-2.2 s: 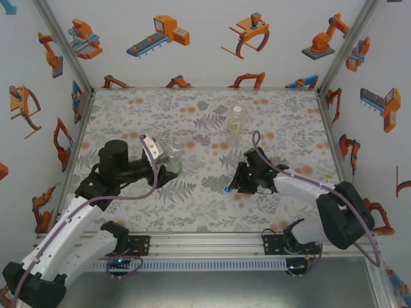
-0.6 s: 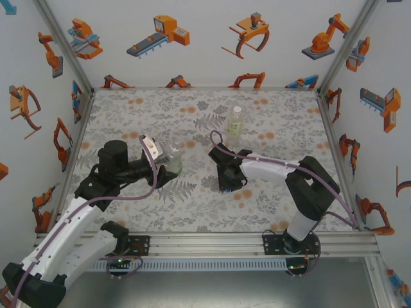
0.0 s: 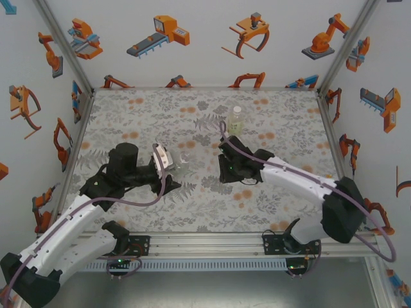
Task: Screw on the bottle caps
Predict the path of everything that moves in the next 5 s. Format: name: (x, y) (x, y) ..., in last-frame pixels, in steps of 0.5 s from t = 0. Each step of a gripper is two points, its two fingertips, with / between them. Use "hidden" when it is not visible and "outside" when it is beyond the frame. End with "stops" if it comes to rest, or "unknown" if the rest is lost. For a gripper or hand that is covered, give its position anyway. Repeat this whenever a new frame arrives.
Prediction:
clear plastic bottle: (175, 167) (180, 177) (183, 184) (184, 187) (182, 187) (182, 187) (182, 185) (182, 182) (185, 179) (186, 182) (186, 185)
blue and white bottle cap: hidden (218, 169) (213, 178) (209, 185) (208, 186) (207, 188) (206, 182) (205, 177) (210, 176) (212, 181) (212, 186)
robot's left gripper: (180, 165)/(184, 179) (185, 175)/(187, 190) (192, 187)/(192, 202) (191, 188)/(191, 204) (191, 187)/(191, 203) (192, 189)/(191, 205) (191, 186)/(191, 202) (187, 180)/(188, 195) (194, 175)/(196, 190) (197, 181)/(197, 196) (198, 189)/(197, 204)
robot's right gripper: (220, 169)/(227, 168) (216, 159)/(220, 154) (209, 181)/(209, 171) (204, 187)/(204, 177) (204, 189)/(203, 178) (203, 192)/(202, 181) (201, 181)/(203, 173) (208, 165)/(211, 169) (209, 155)/(219, 160) (214, 167)/(222, 155) (210, 194)/(209, 178)

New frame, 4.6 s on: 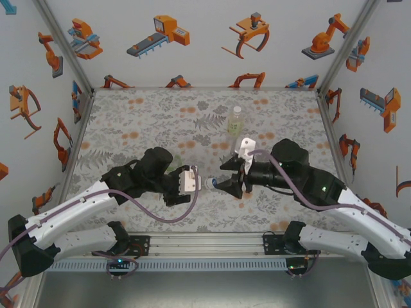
robot's right gripper: (213, 178)/(217, 162) (209, 195)/(208, 179) (207, 193)/(206, 184) (205, 177)/(208, 171) (211, 164)/(215, 167) (213, 159)/(223, 156) (209, 193)/(209, 175) (207, 194)/(206, 180) (205, 192)/(204, 181) (203, 174)/(207, 167) (211, 164)/(215, 168)

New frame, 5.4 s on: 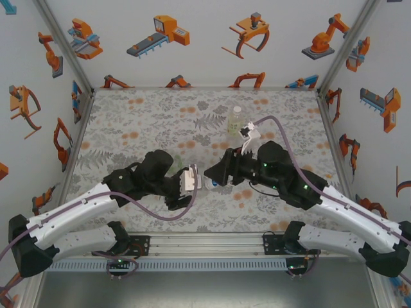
clear plastic bottle: (186, 185) (184, 187) (184, 188) (184, 186) (184, 183) (186, 186) (186, 189) (185, 189) (184, 189) (193, 181) (202, 173)
robot's left gripper: (199, 187)/(199, 202) (199, 190)/(198, 206) (199, 191)/(198, 206) (197, 190)/(197, 205) (194, 182)/(196, 197) (198, 187)/(199, 202) (199, 193)/(198, 208) (199, 194)/(198, 209) (195, 191)/(195, 206) (195, 182)/(196, 197) (189, 171)/(194, 194)
robot's right gripper: (209, 159)/(219, 156) (207, 191)/(208, 173) (205, 191)/(204, 179) (203, 181)/(205, 173) (211, 165)/(216, 168) (211, 168)/(222, 161) (207, 193)/(208, 176) (206, 192)/(206, 182) (205, 176)/(210, 173) (212, 166)/(217, 169) (222, 153)/(229, 155)

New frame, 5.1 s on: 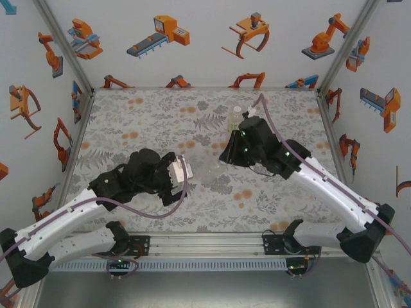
clear plastic bottle: (204, 172) (216, 139) (214, 134) (213, 134) (213, 136) (214, 135) stops
robot's left gripper: (185, 167)/(191, 190) (163, 156)/(176, 173) (163, 156)/(177, 172) (165, 157)/(178, 173) (164, 156)/(177, 173) (156, 151)/(171, 167) (139, 144)/(159, 157) (139, 144)/(159, 156) (139, 144)/(159, 157) (139, 144)/(160, 157) (143, 145)/(163, 158)
robot's right gripper: (224, 145)/(232, 147) (214, 117)/(222, 116) (208, 110)/(215, 108) (207, 112)/(214, 110) (206, 111)/(216, 108) (206, 109)/(218, 105) (186, 150)/(200, 141) (168, 159)/(181, 148) (161, 155)/(174, 144) (159, 155)/(168, 147) (161, 154)/(168, 146)

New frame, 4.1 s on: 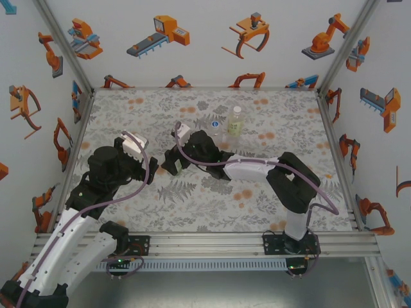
bottle with green label: (174, 165) (178, 164) (181, 162) (185, 161) (188, 166) (185, 170) (178, 171) (170, 173) (169, 175) (167, 168) (165, 163)
robot's left gripper: (139, 144)/(160, 157) (140, 144)/(160, 157) (146, 146)/(164, 159) (163, 153)/(175, 172) (175, 164)/(181, 188) (175, 164)/(181, 191) (179, 166)/(182, 193) (176, 163)/(180, 187) (177, 169)/(179, 184) (174, 165)/(178, 179) (171, 159)/(176, 171)
robot's right gripper: (160, 156)/(173, 144) (159, 154)/(167, 146) (162, 154)/(170, 146) (172, 150)/(179, 139) (175, 156)/(181, 144) (171, 164)/(176, 152) (163, 165)/(166, 151) (158, 167)/(159, 152) (159, 169)/(160, 154) (180, 167)/(187, 148) (226, 150)/(237, 147)

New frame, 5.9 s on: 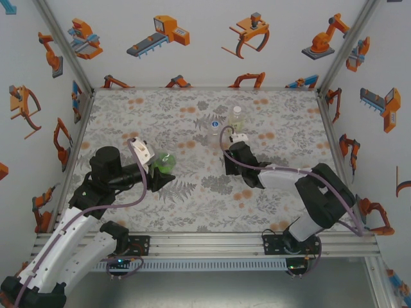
robot's right gripper: (227, 157)/(238, 155) (229, 152)/(238, 151) (230, 152)/(237, 152) (211, 183)/(217, 180) (207, 187)/(217, 183) (207, 186)/(217, 183) (210, 188)/(219, 186) (211, 191)/(219, 189) (211, 192)/(216, 191) (213, 186)/(218, 187) (226, 184)/(234, 185)

